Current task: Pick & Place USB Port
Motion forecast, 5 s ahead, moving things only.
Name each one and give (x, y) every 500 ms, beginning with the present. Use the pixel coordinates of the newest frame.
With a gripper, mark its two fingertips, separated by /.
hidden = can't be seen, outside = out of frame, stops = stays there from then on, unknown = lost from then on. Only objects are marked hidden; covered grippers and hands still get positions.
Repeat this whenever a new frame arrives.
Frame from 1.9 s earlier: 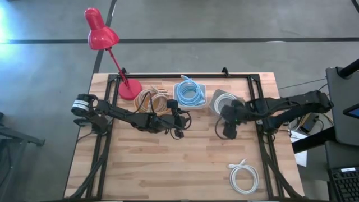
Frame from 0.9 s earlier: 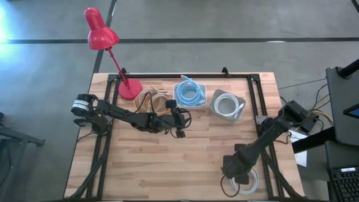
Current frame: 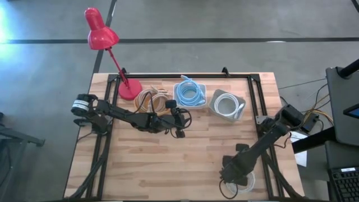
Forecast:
coiled white cable: (240, 179) (230, 141) (224, 106) (227, 104) stops
robot's left gripper: (188, 110)/(190, 116) (188, 110)/(190, 116) (188, 110)/(190, 116) (188, 110)/(190, 116) (188, 109)/(190, 116) (176, 102)/(179, 109) (156, 95)/(159, 102) (148, 98)/(150, 104) (141, 100)/(144, 106) (138, 100)/(141, 106) (138, 104)/(140, 110)
robot's right gripper: (242, 167)/(242, 165) (227, 127)/(228, 125) (233, 99)/(234, 98) (236, 99)/(238, 97) (232, 99)/(235, 96) (221, 96)/(224, 91) (217, 105)/(217, 101) (214, 109)/(215, 106) (222, 112)/(222, 109) (227, 113)/(227, 110) (228, 114)/(229, 111)

